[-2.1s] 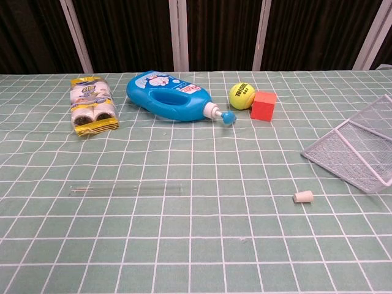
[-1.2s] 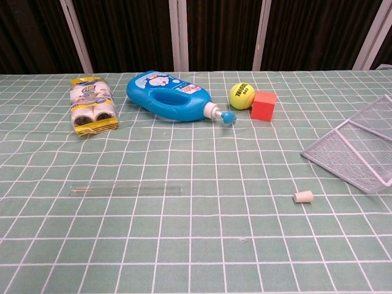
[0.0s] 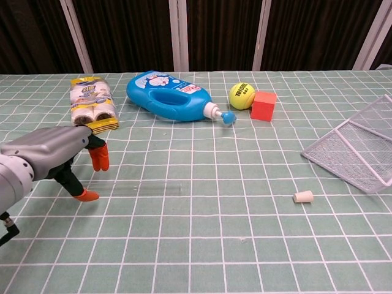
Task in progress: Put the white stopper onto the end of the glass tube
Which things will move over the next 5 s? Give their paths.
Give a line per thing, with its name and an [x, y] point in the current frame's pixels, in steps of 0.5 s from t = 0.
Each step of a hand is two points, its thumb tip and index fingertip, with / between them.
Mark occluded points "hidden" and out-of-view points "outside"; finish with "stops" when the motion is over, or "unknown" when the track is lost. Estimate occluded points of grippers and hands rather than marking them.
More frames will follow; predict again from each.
clear glass tube: [126, 190] [126, 190] [126, 190] [130, 181] [132, 151] [128, 108] [124, 78] [120, 70] [119, 71] [120, 73] [118, 71]
left robot hand: [98, 196]/[105, 169] [107, 198]/[113, 177] [119, 197]/[123, 180] [123, 186]/[126, 172] [123, 157]/[126, 145] [117, 117]/[121, 104] [111, 88]/[116, 75] [109, 80]/[113, 68] [108, 80]/[112, 68] [109, 82]/[113, 71] [106, 80]/[111, 68]
right robot hand: outside outside outside outside outside outside [380, 163]/[372, 134] [331, 191]/[315, 165] [319, 198]/[311, 181] [317, 201]/[308, 184] [316, 205]/[305, 185]

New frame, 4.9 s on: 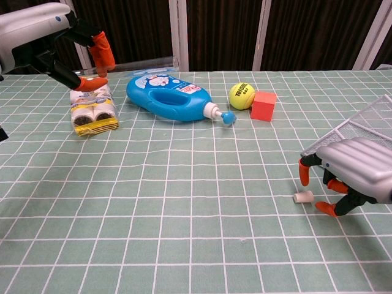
clear glass tube: [118, 71] [115, 70] [113, 69] [111, 70] [117, 74] [138, 79] [162, 87] [180, 92] [182, 87] [185, 87] [187, 88]
white stopper: [303, 197] [303, 197] [303, 197] [304, 200] [299, 181] [293, 130] [282, 81] [265, 53] [260, 54] [256, 56] [251, 58]
left robot hand: [107, 80]/[111, 69] [103, 79]/[107, 68] [101, 78]/[105, 67] [98, 80]/[102, 68] [105, 84]/[110, 73] [128, 90]/[131, 79] [154, 98]/[155, 87] [172, 101]/[172, 92] [175, 98]/[174, 89] [178, 98]/[176, 89] [180, 98]/[179, 89]
right robot hand: [316, 205]/[305, 185] [314, 206]/[303, 187] [313, 207]/[304, 188] [312, 208]/[307, 193] [305, 190]/[303, 174] [300, 140]/[298, 124] [289, 90]/[286, 73] [273, 60]/[269, 44] [268, 60]/[264, 45] [264, 62]/[259, 47] [259, 64]/[255, 50]

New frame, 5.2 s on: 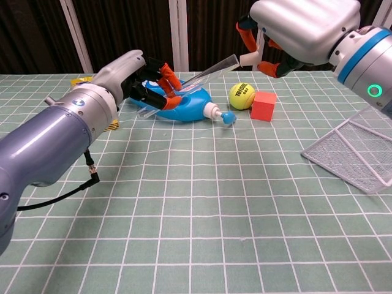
clear glass tube: [187, 88] [188, 89] [191, 91] [191, 94] [191, 96] [192, 96] [190, 95] [186, 94] [178, 107] [169, 135] [167, 158]
white stopper: [249, 59] [248, 60] [246, 63] [245, 67] [244, 70] [244, 70] [244, 76] [243, 83] [234, 101] [223, 135] [220, 162]
left robot hand: [181, 98]/[180, 89] [182, 100]/[181, 90] [184, 102]/[183, 92] [186, 104]/[185, 95] [188, 105]/[186, 96] [189, 105]/[187, 96] [191, 101]/[188, 93] [188, 101]/[185, 93] [179, 116]/[176, 107] [169, 144]/[168, 135] [168, 165]/[167, 155]
right robot hand: [258, 66]/[254, 51] [256, 67]/[252, 52] [255, 70]/[250, 55] [254, 73]/[248, 58] [254, 75]/[247, 62] [253, 75]/[247, 62] [253, 76]/[233, 51] [263, 74]/[230, 36] [282, 65]/[250, 24] [290, 49]/[261, 5] [293, 44]/[265, 0]

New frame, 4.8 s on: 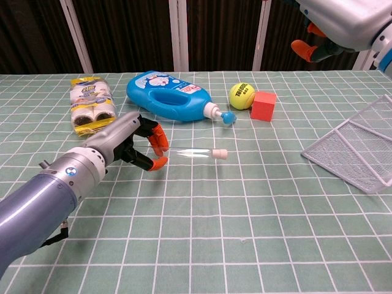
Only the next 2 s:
clear glass tube: [165, 151] [164, 163] [156, 167] [154, 175] [154, 175]
white stopper: [220, 154] [216, 168] [208, 173] [205, 183] [205, 183]
left robot hand: [167, 159]/[166, 149] [165, 167]/[165, 157] [156, 167]/[158, 155] [139, 157]/[141, 135] [72, 113]/[77, 38]
right robot hand: [292, 43]/[263, 0] [294, 45]/[267, 0] [295, 45]/[268, 0] [312, 40]/[288, 0] [383, 16]/[389, 0]

